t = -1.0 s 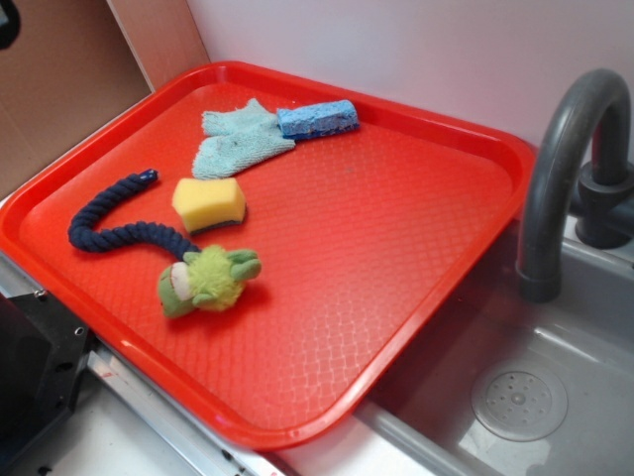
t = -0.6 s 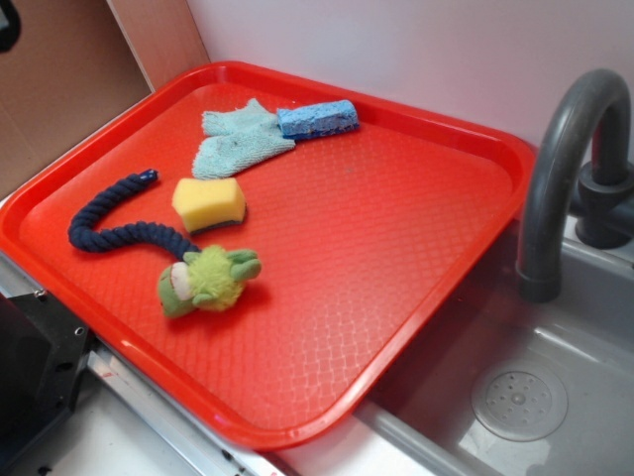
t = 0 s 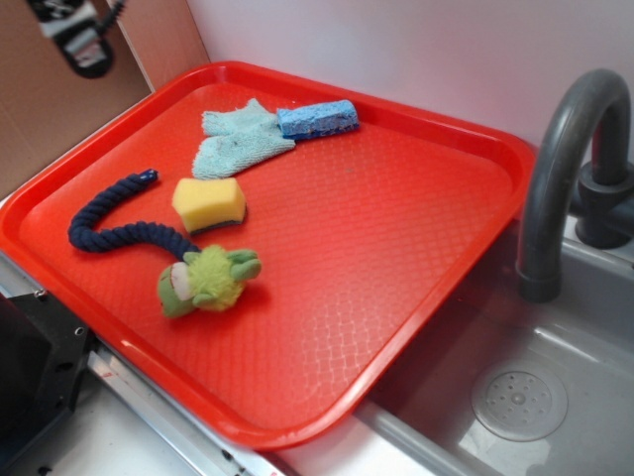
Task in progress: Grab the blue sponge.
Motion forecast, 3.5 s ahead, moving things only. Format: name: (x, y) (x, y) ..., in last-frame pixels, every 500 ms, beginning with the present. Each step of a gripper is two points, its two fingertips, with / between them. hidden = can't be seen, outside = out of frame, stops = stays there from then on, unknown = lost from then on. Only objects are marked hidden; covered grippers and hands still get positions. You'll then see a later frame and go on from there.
blue sponge: (317, 119) (317, 119) (317, 119) (317, 119) (317, 119) (326, 128) (308, 74) (287, 18)
light blue cloth: (240, 141) (240, 141) (240, 141) (240, 141) (240, 141) (246, 142) (254, 142) (261, 142)
robot's right gripper: (75, 17)/(100, 57) (193, 51)/(219, 91) (260, 63)/(282, 96) (284, 89)/(303, 119) (300, 110)/(310, 138) (310, 122)/(320, 149) (306, 122)/(316, 146) (257, 1)/(275, 22)

